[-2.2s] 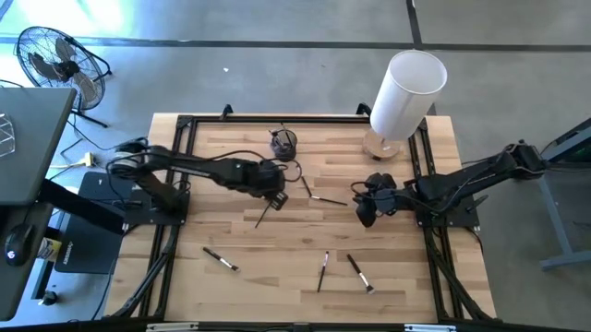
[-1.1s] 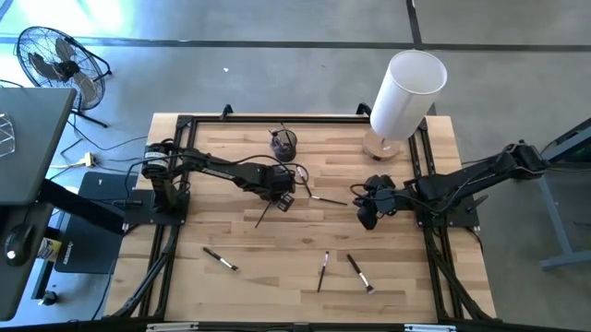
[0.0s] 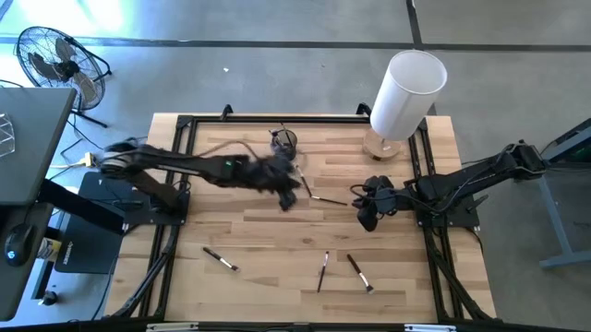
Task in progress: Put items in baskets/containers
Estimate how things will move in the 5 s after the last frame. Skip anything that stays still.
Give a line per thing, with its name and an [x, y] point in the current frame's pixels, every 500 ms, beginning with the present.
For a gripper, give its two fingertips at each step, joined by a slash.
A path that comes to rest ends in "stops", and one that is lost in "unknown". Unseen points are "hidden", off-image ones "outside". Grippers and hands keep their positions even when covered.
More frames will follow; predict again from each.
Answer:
robot's left gripper: [301, 183]/[301, 183] [274, 122]/[274, 122] [281, 122]/[281, 123] [285, 124]/[287, 130] [286, 126]/[289, 134] [288, 181]/[288, 182] [267, 220]/[267, 220] [252, 213]/[252, 213] [249, 209]/[249, 209] stops
robot's right gripper: [352, 205]/[353, 203] [349, 184]/[350, 182] [347, 168]/[349, 167] [349, 162]/[349, 161] [345, 169]/[345, 169] [343, 182]/[343, 182] [337, 188]/[337, 188] [316, 193]/[317, 192] [317, 201]/[318, 195] [310, 204]/[311, 199] [308, 205]/[308, 200]

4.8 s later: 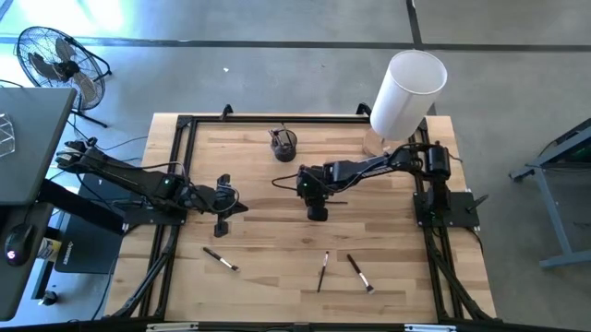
thin black makeup brush: [329, 202] [330, 202] [334, 194] [312, 170] [290, 146] [282, 139] stops
robot's left gripper: [248, 210]/[248, 210] [248, 209]/[248, 209] [248, 209]/[248, 209] [251, 205]/[251, 205] [249, 205]/[249, 205] [249, 199]/[250, 202] [252, 200]/[252, 207] [243, 235]/[241, 242] [238, 263]/[236, 270] [232, 265]/[229, 272] [243, 270]/[243, 271]
robot's right gripper: [307, 205]/[307, 200] [313, 206]/[313, 205] [312, 190]/[312, 190] [276, 123]/[276, 123] [277, 121]/[277, 121] [276, 129]/[278, 124] [318, 156]/[320, 153] [347, 181]/[347, 180] [352, 205]/[352, 205] [355, 213]/[355, 213] [358, 207]/[358, 207]

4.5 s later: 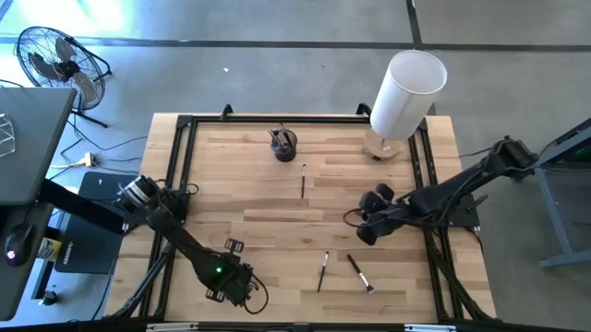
robot's left gripper: [232, 265]/[229, 272] [243, 270]/[243, 271] [306, 215]/[306, 215] [312, 124]/[312, 124] [293, 124]/[293, 124] [288, 125]/[290, 130] [290, 109]/[295, 119] [295, 153]/[295, 154] [276, 197]/[276, 197] [257, 202]/[257, 202] [248, 207]/[248, 207]
robot's right gripper: [355, 213]/[355, 213] [358, 207]/[358, 207] [357, 209]/[357, 209] [357, 202]/[357, 202] [358, 178]/[358, 178] [356, 166]/[356, 166] [352, 166]/[352, 166] [347, 184]/[347, 184] [343, 183]/[343, 182] [330, 203]/[330, 203] [332, 250]/[333, 250]

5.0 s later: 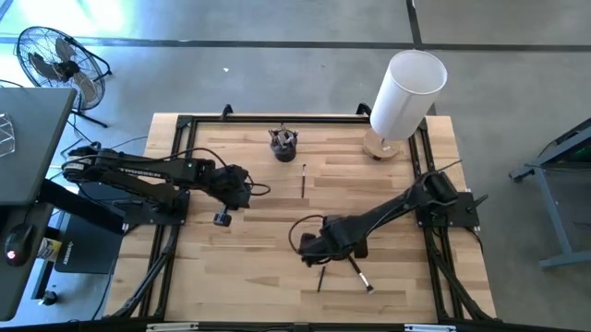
slim brush with silver ferrule: [323, 272] [324, 272] [325, 273] hidden hidden hidden hidden [287, 134] [284, 138] [282, 141] [281, 144]
robot's left gripper: [248, 207]/[248, 207] [247, 210]/[247, 210] [246, 210]/[246, 210] [247, 206]/[247, 206] [251, 193]/[251, 193] [252, 181]/[252, 181] [255, 179]/[255, 179] [256, 179]/[256, 179] [252, 181]/[252, 181] [251, 183]/[251, 183] [243, 173]/[243, 173]
robot's right gripper: [332, 250]/[333, 250] [328, 255]/[333, 255] [325, 257]/[328, 257] [317, 219]/[317, 219] [281, 151]/[281, 151] [271, 120]/[271, 120] [285, 128]/[285, 127] [289, 126]/[292, 119] [287, 135]/[290, 129] [286, 136]/[289, 131] [277, 149]/[278, 141]

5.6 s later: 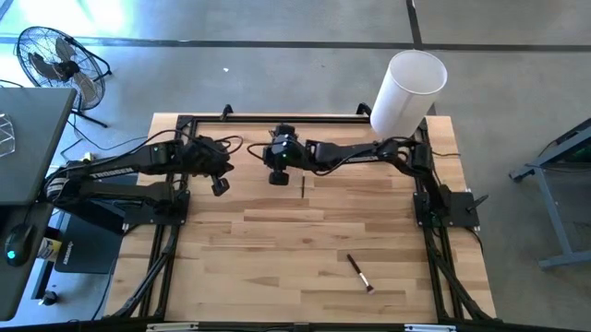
slim brush with silver ferrule: [303, 181] [303, 181] [303, 181] [303, 181] [303, 181] [303, 181] [303, 181] [303, 181] [314, 183] [331, 195] hidden
robot's right gripper: [265, 156]/[266, 149] [266, 152]/[267, 150] [267, 134]/[267, 134] [279, 132]/[279, 132] [279, 137]/[281, 134] [305, 140]/[310, 137] [302, 166]/[307, 163] [300, 165]/[308, 163] [309, 172]/[310, 172] [319, 180]/[319, 180] [304, 134]/[304, 134]

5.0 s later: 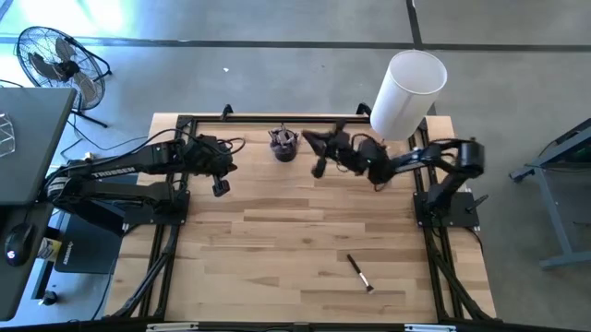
robot's right gripper: [304, 134]/[304, 134] [282, 126]/[282, 126] [281, 140]/[284, 134] [311, 155]/[314, 152] [335, 219]/[335, 219] [356, 267]/[356, 267] [358, 281]/[361, 279] [365, 295]/[370, 292] [358, 286]/[358, 286] [374, 286]/[376, 284] [372, 290]/[376, 284]

